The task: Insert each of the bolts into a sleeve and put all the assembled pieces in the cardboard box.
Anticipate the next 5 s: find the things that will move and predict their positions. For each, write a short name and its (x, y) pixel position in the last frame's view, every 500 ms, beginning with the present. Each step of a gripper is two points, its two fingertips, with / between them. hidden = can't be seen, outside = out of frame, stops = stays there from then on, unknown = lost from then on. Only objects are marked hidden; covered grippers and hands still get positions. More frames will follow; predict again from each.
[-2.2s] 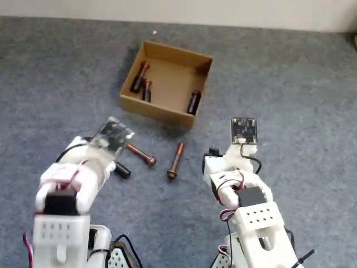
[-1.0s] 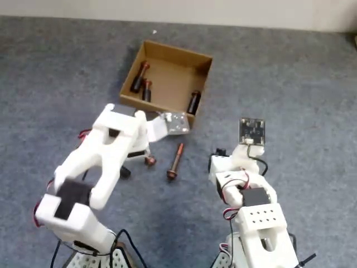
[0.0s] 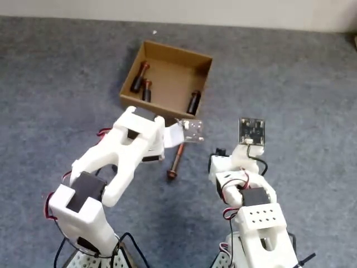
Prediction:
copper bolt: hidden hidden hidden (121, 128) (131, 124) (159, 124) (171, 126) (174, 130) (180, 135) (189, 141) (196, 144)
black sleeve: (220, 155) (220, 155) (220, 155) (220, 155) (222, 144) (197, 145) (179, 151) (179, 151) (183, 148) (189, 141) (196, 144)
left gripper: (144, 151)/(144, 157) (139, 149)/(141, 154) (126, 141)/(131, 145) (115, 122)/(124, 122) (123, 115)/(134, 116) (152, 115)/(164, 117) (164, 115)/(177, 119) (167, 119)/(179, 123) (172, 126)/(184, 131) (173, 136)/(187, 144) (146, 141)/(159, 148)
right gripper: (215, 154)/(226, 155) (215, 154)/(226, 155) (215, 154)/(226, 155) (215, 154)/(226, 155) (215, 142)/(228, 142) (189, 144)/(203, 139) (171, 153)/(183, 143) (171, 152)/(184, 142) (175, 148)/(188, 139) (182, 139)/(197, 133) (189, 142)/(204, 137)

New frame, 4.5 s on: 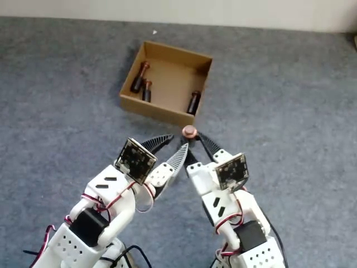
copper bolt: (189, 141) (196, 144) (203, 146) (207, 143) (191, 80) (185, 89) (178, 93) (163, 93) (156, 92) stops
black sleeve: (189, 141) (196, 144) (203, 147) (207, 144) (191, 81) (185, 89) (179, 89) (163, 89) (156, 89) stops
left gripper: (173, 136)/(187, 144) (146, 141)/(159, 148) (119, 147)/(131, 152) (97, 151)/(108, 155) (97, 151)/(108, 155) (95, 150)/(107, 154) (82, 151)/(95, 155) (66, 155)/(78, 157) (51, 159)/(63, 158) (46, 160)/(58, 159) (46, 160)/(58, 159)
right gripper: (182, 139)/(197, 133) (189, 142)/(204, 137) (196, 145)/(210, 141) (200, 143)/(214, 140) (184, 81)/(197, 78) (178, 89)/(191, 86) (178, 99)/(194, 93) (140, 146)/(152, 136) (117, 173)/(128, 160) (117, 175)/(125, 164) (127, 169)/(134, 160)

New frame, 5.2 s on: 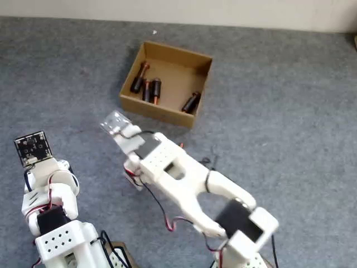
copper bolt: (176, 162) (176, 162) (176, 162) (176, 162) (176, 162) (176, 162) (176, 162) (175, 161) (169, 158) (163, 155) (146, 147)
black sleeve: hidden hidden hidden hidden hidden (228, 152) (245, 148) stops
left gripper: (46, 160)/(58, 159) (46, 160)/(59, 159) (47, 160)/(59, 159) (66, 157)/(78, 158) (85, 154)/(97, 156) (107, 149)/(118, 153) (139, 141)/(151, 149) (161, 144)/(175, 152) (160, 145)/(171, 151) (158, 146)/(167, 150) (142, 142)/(149, 142)
right gripper: (133, 166)/(140, 157) (144, 186)/(152, 177) (147, 184)/(155, 175) (173, 174)/(181, 168) (198, 163)/(208, 161) (222, 153)/(234, 154) (237, 148)/(250, 151) stops

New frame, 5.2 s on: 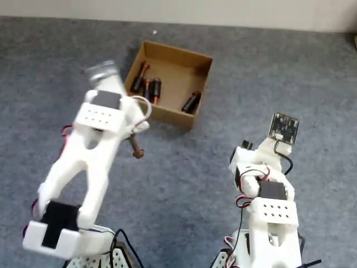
copper bolt: (133, 141) (127, 167) (127, 168) (127, 168) (127, 168) hidden hidden hidden hidden (124, 125) (137, 122)
black sleeve: (245, 147) (245, 147) (245, 147) (245, 147) (245, 147) (246, 147) (246, 146) (246, 146) (215, 148) (178, 155) (153, 166)
left gripper: (127, 137)/(134, 135) (117, 164)/(122, 159) (109, 166)/(138, 153) (107, 149)/(126, 166) (113, 152)/(117, 175) (115, 152)/(117, 170) (116, 150)/(118, 162) (116, 148)/(119, 155) (116, 132)/(124, 134) (118, 116)/(130, 116) (129, 112)/(143, 111)
right gripper: (238, 147)/(251, 151) (238, 147)/(251, 151) (238, 147)/(251, 151) (238, 147)/(251, 151) (238, 147)/(251, 151) (238, 147)/(251, 150) (239, 146)/(252, 150) (239, 146)/(252, 150) (207, 149)/(221, 148) (170, 157)/(183, 151) (146, 170)/(158, 160)

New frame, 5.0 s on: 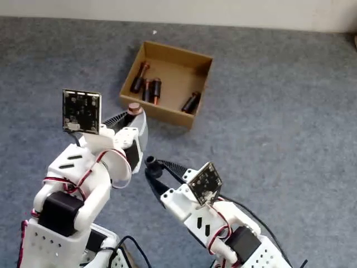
copper bolt: (137, 122) (142, 126) (141, 132) (139, 136) (155, 150) (167, 149) (189, 135) (193, 126) (193, 116) (187, 103) (180, 93)
black sleeve: (153, 166) (152, 169) (150, 167) (149, 165) (157, 155) (167, 148) (189, 135) (192, 126) (193, 116) (187, 103) (181, 90)
left gripper: (129, 112)/(143, 111) (135, 116)/(149, 114) (134, 120)/(147, 119) (129, 126)/(143, 125) (136, 130)/(162, 134) (132, 134)/(162, 141) (106, 141)/(135, 145) (102, 145)/(131, 148) (99, 147)/(125, 149) (99, 147)/(118, 148) (99, 147)/(115, 147)
right gripper: (146, 170)/(158, 160) (144, 173)/(156, 162) (142, 172)/(153, 160) (141, 169)/(152, 158) (150, 160)/(163, 150) (160, 151)/(174, 143) (181, 136)/(195, 130) (184, 127)/(199, 122) (184, 117)/(199, 112) (180, 104)/(193, 99) (182, 97)/(192, 94)

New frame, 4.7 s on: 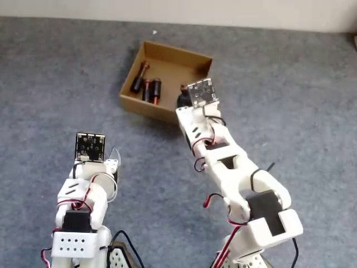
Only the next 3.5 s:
copper bolt: (185, 98) (176, 90) (166, 86) stops
black sleeve: (185, 98) (178, 85) (167, 82) stops
left gripper: (99, 147)/(115, 147) (99, 147)/(115, 147) (99, 147)/(115, 147) (99, 147)/(115, 147) (99, 159)/(112, 160) (99, 171)/(109, 172) stops
right gripper: (178, 98)/(191, 94) (184, 97)/(193, 94) (195, 140)/(201, 140) (204, 146)/(209, 145) (210, 166)/(215, 164) (216, 185)/(221, 184) (218, 189)/(223, 188) (218, 189)/(223, 188)

